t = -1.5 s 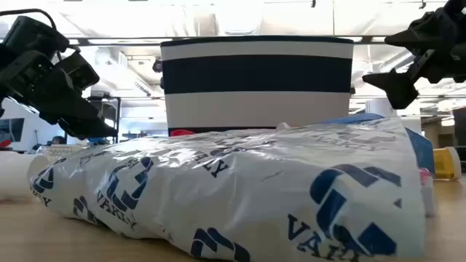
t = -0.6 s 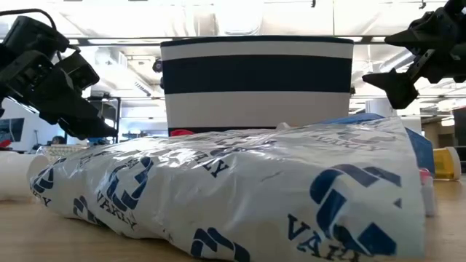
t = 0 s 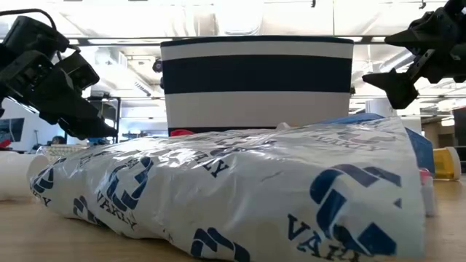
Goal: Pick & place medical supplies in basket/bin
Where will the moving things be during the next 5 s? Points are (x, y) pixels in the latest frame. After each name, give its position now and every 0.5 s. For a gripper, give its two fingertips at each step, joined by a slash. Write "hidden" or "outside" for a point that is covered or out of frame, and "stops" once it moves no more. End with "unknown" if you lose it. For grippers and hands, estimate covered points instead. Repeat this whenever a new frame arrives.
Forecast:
robot's right gripper: (384, 43)/(362, 79) (384, 43)/(362, 79) (384, 44)/(362, 79) (383, 44)/(362, 79) (384, 43)/(362, 79) (384, 43)/(362, 79) (383, 42)/(362, 78) (372, 30)/(363, 75) (365, 38)/(359, 80) (363, 61)/(363, 103) (365, 124)/(391, 145)

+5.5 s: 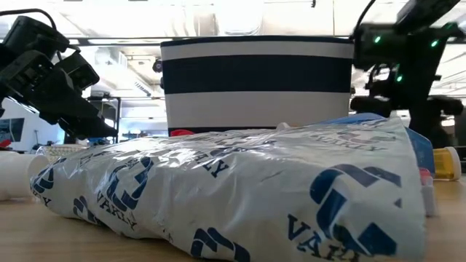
white pill bottle: hidden hidden hidden (408, 118) (335, 14) (297, 36) hidden hidden hidden hidden hidden
robot's left gripper: (111, 129)/(96, 111) (111, 129)/(96, 111) (111, 129)/(96, 111) (111, 129)/(96, 111) (111, 129)/(96, 111) (111, 129)/(96, 111) (111, 129)/(96, 111) (111, 129)/(96, 111) (111, 129)/(96, 111) (111, 129)/(96, 111) (125, 107)/(130, 74)
robot's right gripper: (376, 149)/(406, 147) (372, 166)/(399, 162) (390, 172)/(402, 170) (392, 112)/(399, 123) outside (289, 33)/(296, 49) (286, 32)/(295, 37) (354, 24)/(355, 37) (423, 81)/(417, 90) (414, 111)/(409, 118) (398, 113)/(400, 120)

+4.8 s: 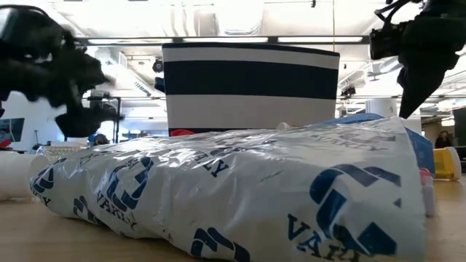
large white pill bottle: (15, 176) (15, 176) (15, 176) (15, 176) (15, 176) (15, 176) (14, 176) (10, 164) (0, 118) hidden (202, 12)
robot's left gripper: (121, 110)/(117, 78) (129, 87)/(130, 51) (65, 50)/(35, 5) (0, 61)/outside outside outside outside outside outside outside (207, 36)/(217, 29)
robot's right gripper: (403, 109)/(402, 118) (378, 107)/(390, 118) (367, 103)/(380, 114) (367, 105)/(373, 112) (365, 105)/(369, 109) stops

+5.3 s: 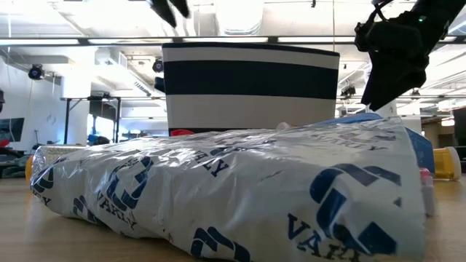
white pill bottle: hidden hidden hidden hidden hidden hidden (130, 28) (180, 9) hidden hidden hidden
robot's left gripper: (174, 21)/(185, 12) (93, 38)/(76, 25) (81, 113)/(60, 116) (86, 140)/(68, 148) (94, 154)/(80, 161) (90, 161)/(80, 165) (102, 66)/(95, 58) outside (201, 25)/(218, 20) outside outside
robot's right gripper: (363, 104)/(370, 110) (363, 104)/(368, 109) (364, 104)/(369, 109) (363, 104)/(370, 110) (362, 103)/(370, 110) (362, 103)/(370, 110) (362, 103)/(370, 110) (356, 102)/(366, 107) (360, 103)/(370, 110) (418, 122)/(410, 126) (431, 159)/(426, 160)

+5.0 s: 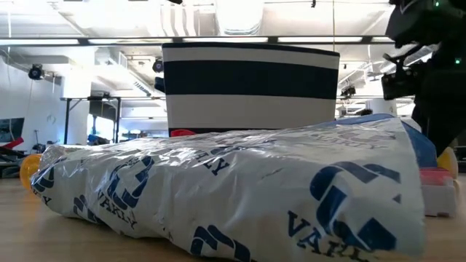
amber pill bottle with white cap: (436, 164) (433, 164) (387, 100) (320, 36) hidden hidden hidden hidden hidden hidden hidden
amber pill bottle: (41, 172) (41, 172) (41, 172) (41, 172) (41, 172) (41, 172) (41, 172) (40, 172) (37, 172) (78, 139) (148, 82)
robot's left gripper: outside outside outside outside outside (95, 57)/(118, 50) (71, 133)/(104, 120) (50, 151)/(86, 139) (42, 174)/(74, 171) (75, 127)/(87, 123) (180, 0)/outside
robot's right gripper: (431, 159)/(426, 160) (429, 178)/(425, 177) (378, 124)/(381, 131) (310, 5)/(314, 18) (272, 51)/(286, 54) (271, 25)/(286, 32) (283, 25)/(299, 33) stops

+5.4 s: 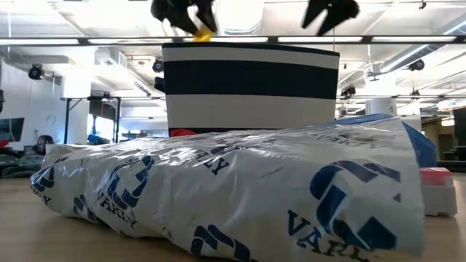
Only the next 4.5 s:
robot's left gripper: (202, 31)/(215, 27) (205, 16)/(222, 5) (208, 2)/outside (208, 3)/outside (208, 3)/outside (208, 4)/outside (208, 4)/outside outside (195, 10)/outside (197, 8)/outside
robot's right gripper: (305, 29)/(318, 38) (355, 63)/(378, 69) (362, 133)/(395, 142) (358, 173)/(389, 175) (361, 172)/(371, 169) (368, 167)/(373, 166) (322, 22)/(328, 37) (292, 30)/(302, 34) (280, 34)/(294, 38) (365, 1)/(366, 21)

